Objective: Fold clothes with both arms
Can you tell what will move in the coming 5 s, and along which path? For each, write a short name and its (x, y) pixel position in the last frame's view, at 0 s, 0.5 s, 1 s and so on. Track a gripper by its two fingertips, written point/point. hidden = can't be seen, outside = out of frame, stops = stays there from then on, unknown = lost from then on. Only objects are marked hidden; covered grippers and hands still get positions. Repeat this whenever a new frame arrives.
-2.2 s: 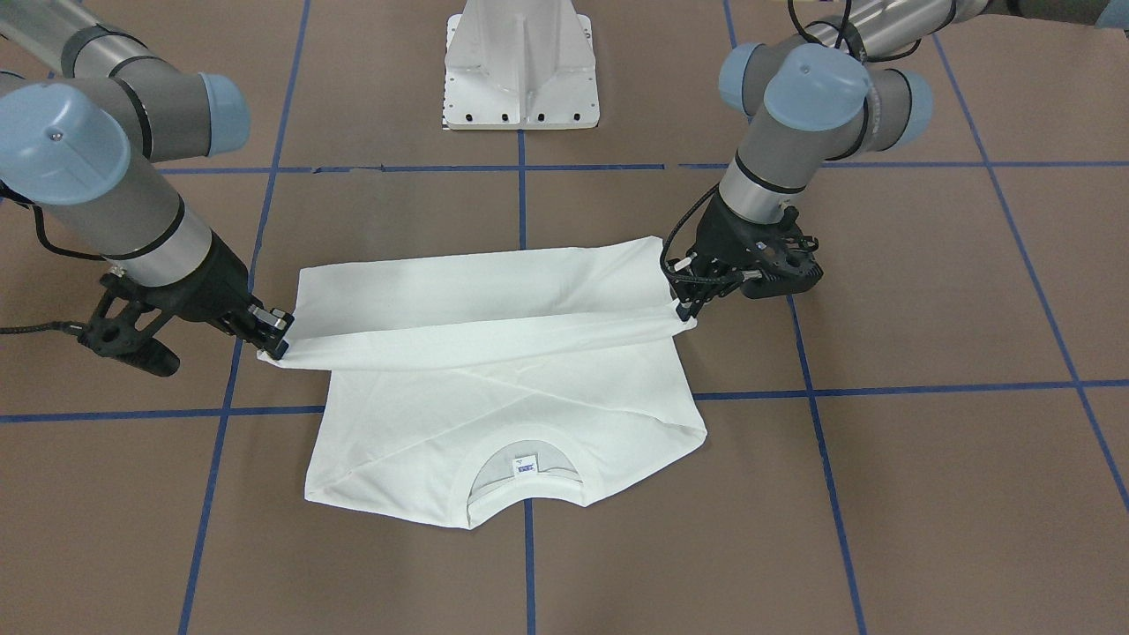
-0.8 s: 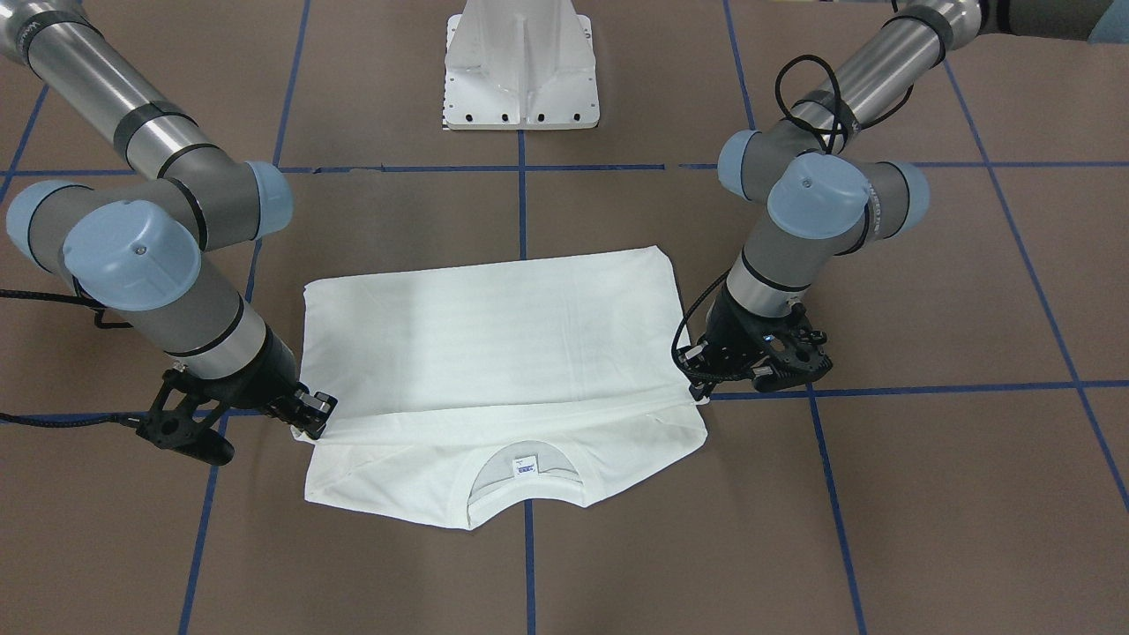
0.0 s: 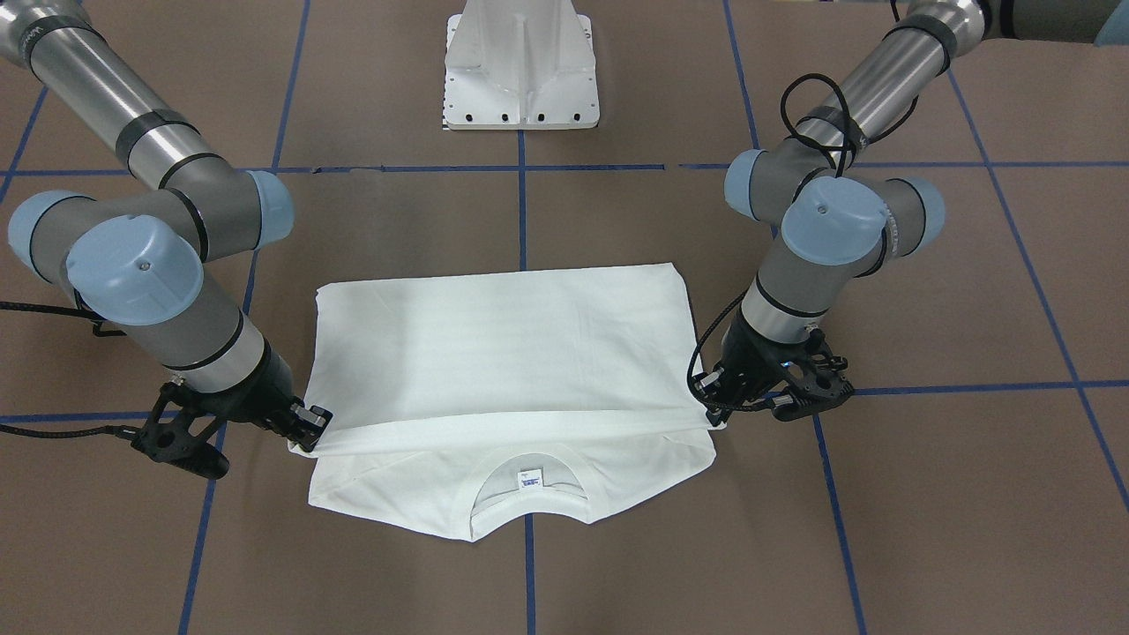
robot's left gripper: (714, 421)/(712, 421) (711, 432)/(710, 433) (717, 445)/(715, 445) (719, 458)/(718, 458) (716, 460)/(715, 461) (721, 459)/(708, 463) (749, 446)/(691, 464) (746, 443)/(687, 460) stops
robot's right gripper: (312, 445)/(310, 444) (313, 461)/(311, 460) (309, 475)/(307, 474) (311, 486)/(309, 485) (324, 480)/(322, 479) (334, 475)/(321, 470) (355, 469)/(298, 451) (361, 381)/(304, 363) (361, 334)/(308, 316) (362, 314)/(311, 298) (365, 315)/(316, 300)

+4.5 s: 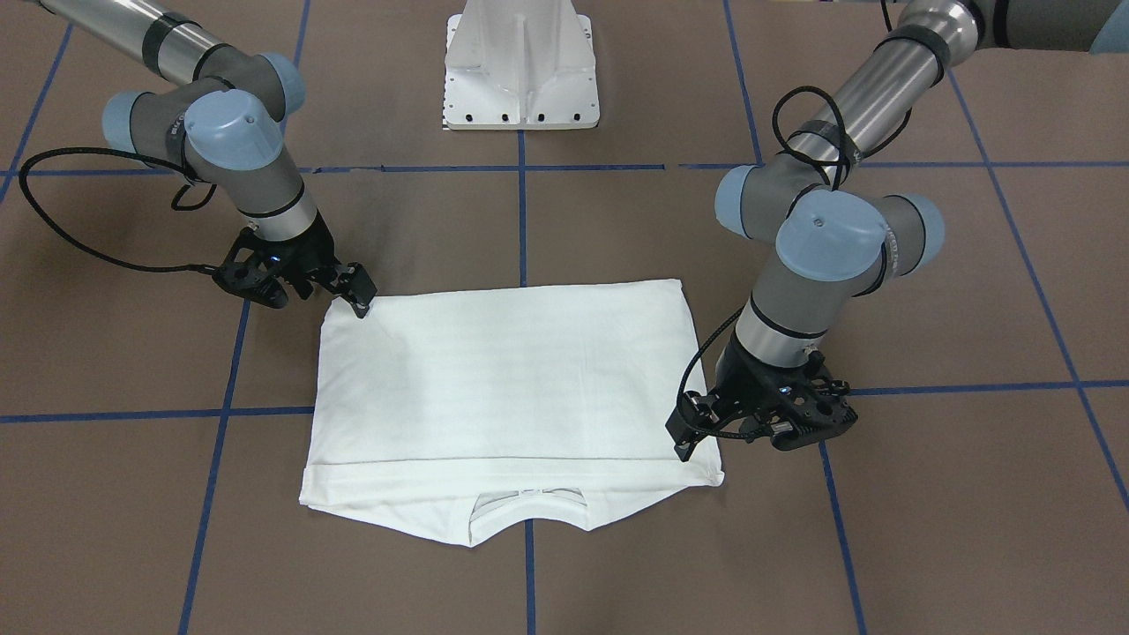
white T-shirt: (510, 406) (510, 406) (510, 406) (490, 397) (452, 381) (416, 350) (382, 287) (353, 230) (352, 218) (351, 208) (351, 208)
robot's left gripper: (742, 440)/(682, 456) (742, 440)/(683, 456) (743, 439)/(683, 455) (745, 440)/(685, 456) (745, 441)/(686, 458) (746, 441)/(686, 458) (746, 440)/(686, 457) (746, 439)/(686, 455) (749, 439)/(690, 454) (718, 418)/(658, 428) (627, 304)/(573, 315)
robot's right gripper: (363, 314)/(311, 297) (365, 316)/(317, 300) (354, 319)/(331, 312) (342, 317)/(339, 316) (301, 290)/(299, 289) (261, 235)/(258, 234) (263, 150)/(260, 149) (287, 69)/(284, 68) (319, 48)/(299, 41) (361, 112)/(307, 95) (314, 169)/(254, 160)

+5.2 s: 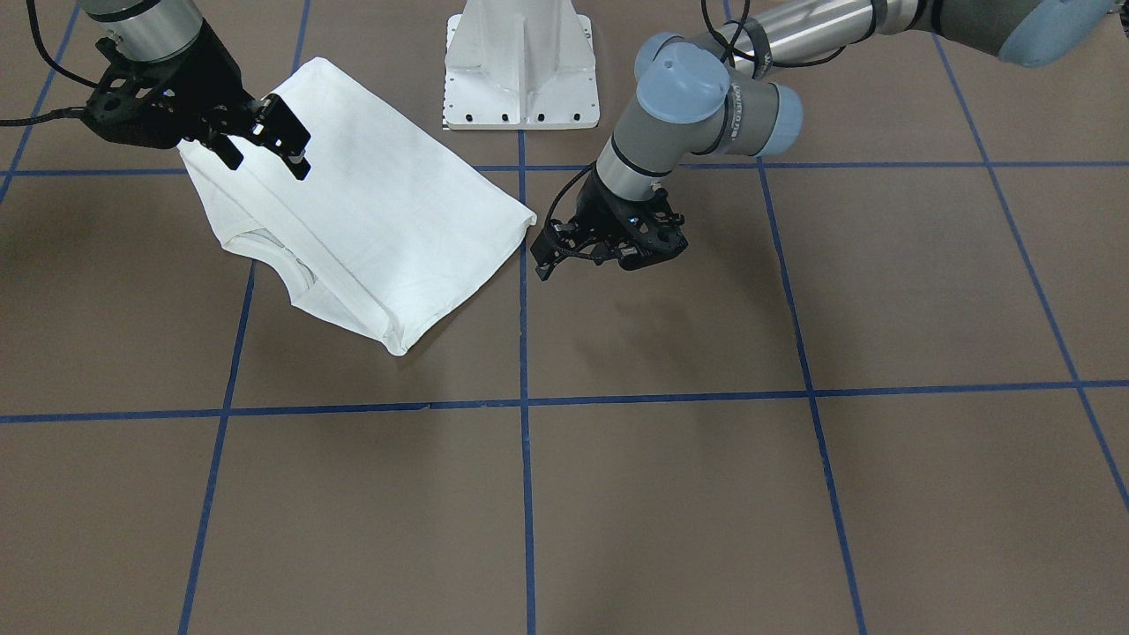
white T-shirt: (351, 208) (351, 208) (351, 208) (351, 208) (351, 208) (354, 211) (414, 262) (467, 311) (480, 341) (493, 371) (498, 381)
robot's left gripper: (593, 265)/(542, 278) (555, 222)/(508, 235) (545, 211)/(504, 223) (538, 216)/(508, 226) (530, 219)/(512, 225) (524, 226)/(523, 226) (565, 283)/(564, 284) (642, 377)/(640, 377) (650, 467)/(649, 468) (607, 518)/(605, 518) (627, 528)/(591, 531)
robot's right gripper: (304, 176)/(242, 167) (306, 180)/(243, 171) (303, 182)/(241, 173) (302, 182)/(240, 173) (301, 183)/(239, 173) (300, 182)/(238, 173) (296, 185)/(233, 177) (300, 184)/(237, 176) (302, 183)/(239, 176) (301, 185)/(238, 178) (301, 199)/(238, 190)

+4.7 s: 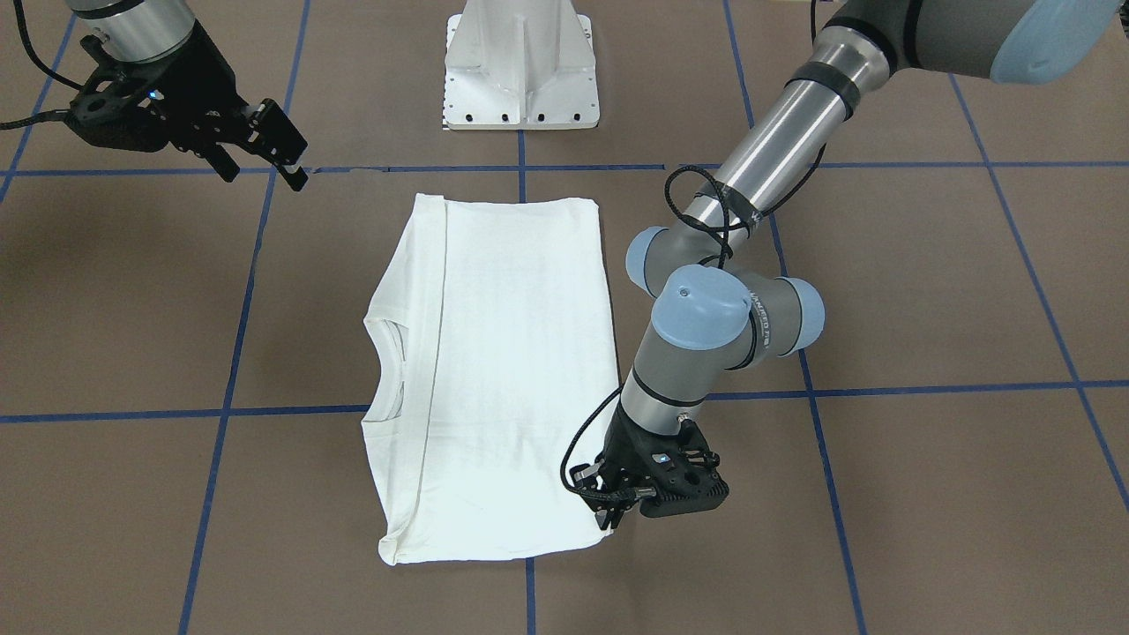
robot's left gripper: (606, 524)/(602, 524) (647, 531)/(590, 534) (699, 525)/(629, 518) (728, 489)/(660, 476) (730, 472)/(662, 454) stops
robot's right gripper: (301, 187)/(238, 179) (306, 213)/(242, 203) (341, 266)/(271, 253) (395, 355)/(323, 340) (421, 459)/(350, 445) (429, 506)/(355, 495) (424, 533)/(350, 525) (426, 531)/(352, 524) (427, 526)/(355, 521) (421, 520)/(349, 517) (411, 509)/(339, 505)

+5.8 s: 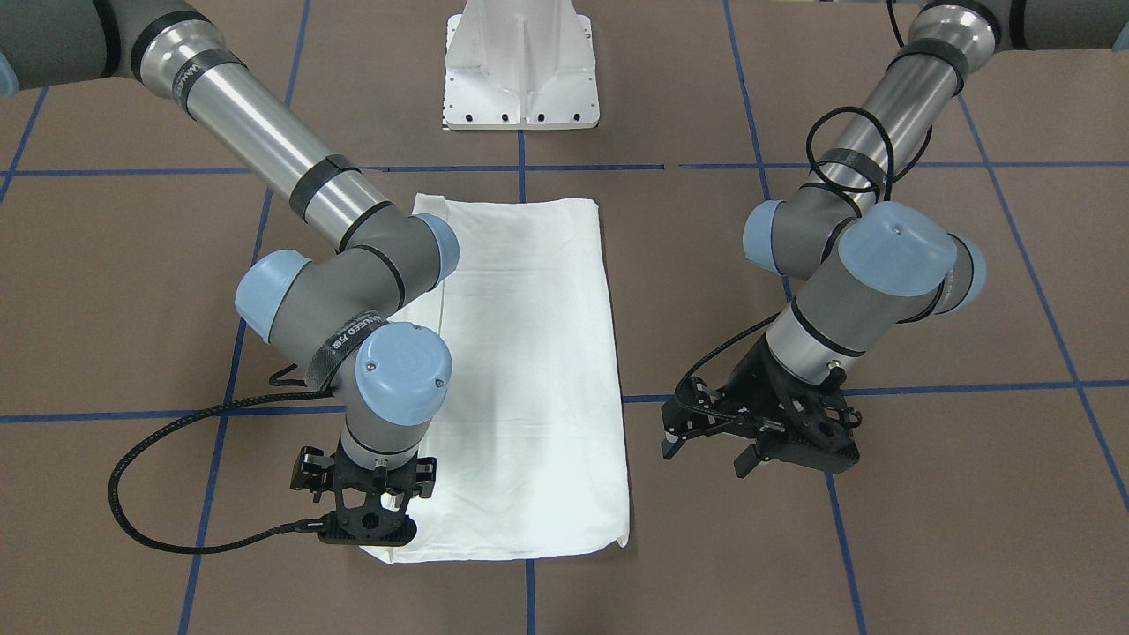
robot's right gripper: (395, 500)/(321, 496) (403, 500)/(329, 497) (407, 494)/(336, 492) (392, 483)/(321, 482) (368, 480)/(295, 479) (350, 480)/(275, 481) (390, 467)/(315, 468) (410, 436)/(341, 434) (402, 414)/(334, 409) (395, 383)/(327, 376) (387, 375)/(321, 369)

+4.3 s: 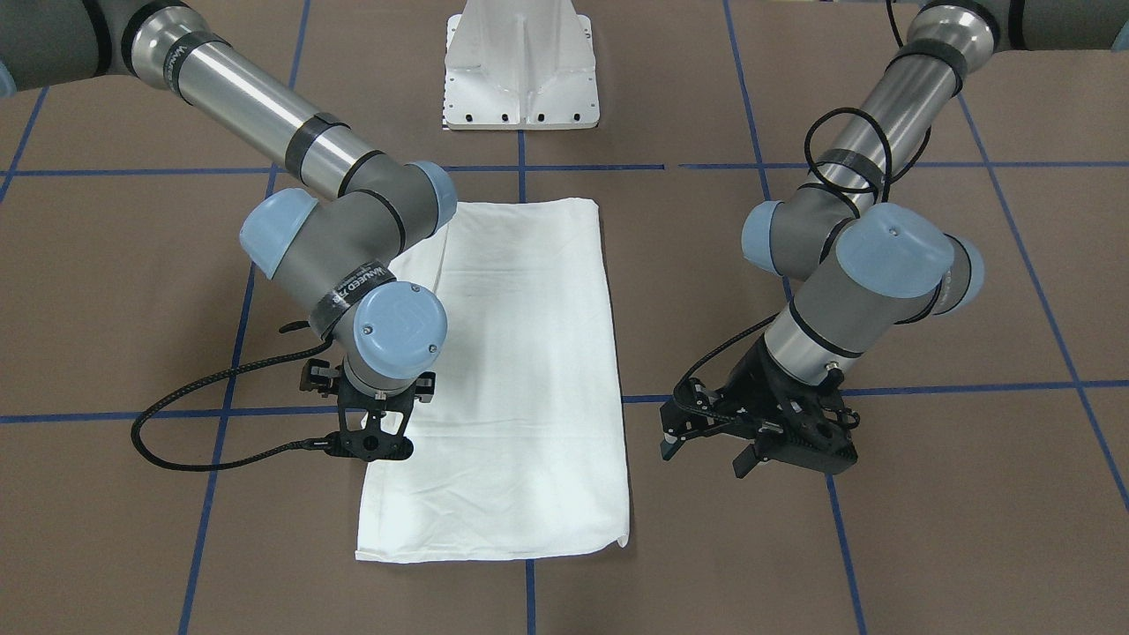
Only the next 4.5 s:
robot's left gripper: (732, 472)/(665, 455) (732, 472)/(665, 455) (730, 472)/(663, 455) (730, 472)/(662, 454) (730, 472)/(662, 455) (729, 472)/(662, 455) (729, 472)/(662, 455) (727, 472)/(659, 455) (726, 472)/(658, 454) (718, 444)/(653, 428)
robot's right gripper: (397, 398)/(329, 392) (393, 377)/(326, 370) (379, 372)/(312, 365) (368, 351)/(300, 347) (386, 337)/(318, 334) (409, 314)/(345, 312) (418, 296)/(356, 292) (391, 266)/(329, 260) (390, 247)/(328, 242) (395, 223)/(329, 221)

